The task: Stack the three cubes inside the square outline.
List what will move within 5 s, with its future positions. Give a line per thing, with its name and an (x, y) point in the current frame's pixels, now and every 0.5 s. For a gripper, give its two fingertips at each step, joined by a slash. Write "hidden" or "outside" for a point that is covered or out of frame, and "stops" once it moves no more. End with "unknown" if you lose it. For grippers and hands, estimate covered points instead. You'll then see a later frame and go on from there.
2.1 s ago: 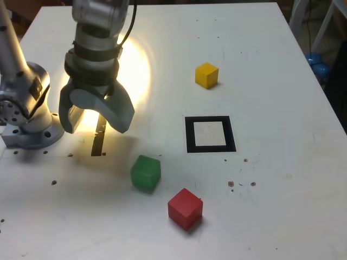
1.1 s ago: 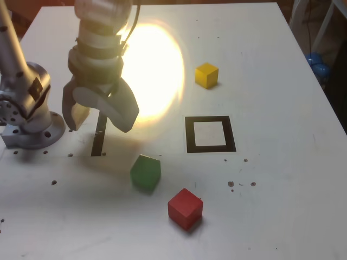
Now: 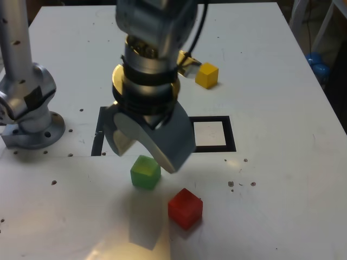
red cube: (185, 209) (185, 209) (185, 209) (185, 209) (185, 209) (185, 203) (190, 157) (197, 125) (202, 125) (207, 128) (208, 128)
gripper: (179, 178)/(132, 147) (193, 207)/(147, 173) (204, 227)/(159, 192) (209, 240)/(171, 209) (191, 226)/(174, 213) (189, 225)/(173, 212) (199, 170)/(181, 163) (204, 137)/(186, 134) (208, 133)/(192, 130) (218, 142)/(198, 138) (237, 143)/(192, 135)

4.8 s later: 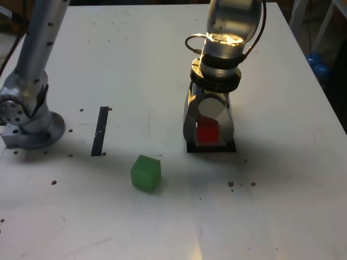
yellow cube: hidden hidden (207, 75) (207, 75) (207, 76) (208, 76) (210, 79) (211, 90) (210, 104) (210, 110) (211, 113)
gripper: (238, 143)/(193, 135) (231, 113)/(185, 108) (228, 81)/(187, 83) (219, 77)/(186, 79) (208, 80)/(195, 81) (207, 80)/(196, 81) (210, 82)/(198, 83) (216, 89)/(202, 89) (215, 106)/(200, 105) (217, 111)/(199, 109) (244, 115)/(197, 110)

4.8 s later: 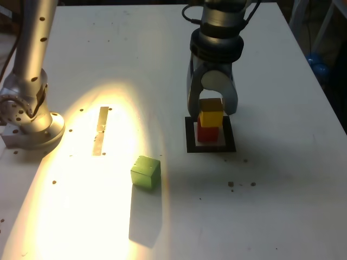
green cube: (146, 173) (146, 173) (146, 173) (146, 173) (146, 173) (141, 171) (136, 168) (155, 125) (189, 90) (203, 89) (211, 95)
gripper: (245, 114)/(198, 110) (237, 101)/(189, 99) (186, 128)/(135, 116) (168, 167)/(120, 149) (159, 182)/(126, 168) (147, 177)/(130, 170) (146, 176)/(129, 170) (165, 131)/(146, 125) (203, 91)/(184, 88) (216, 95)/(197, 92) (236, 101)/(204, 97)

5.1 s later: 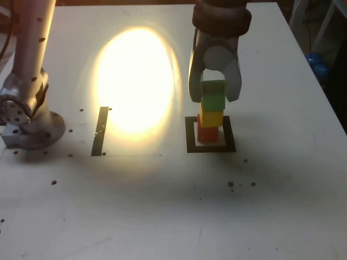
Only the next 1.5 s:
gripper: (247, 102)/(202, 96) (248, 94)/(196, 88) (192, 90)/(141, 85) (136, 126)/(89, 118)

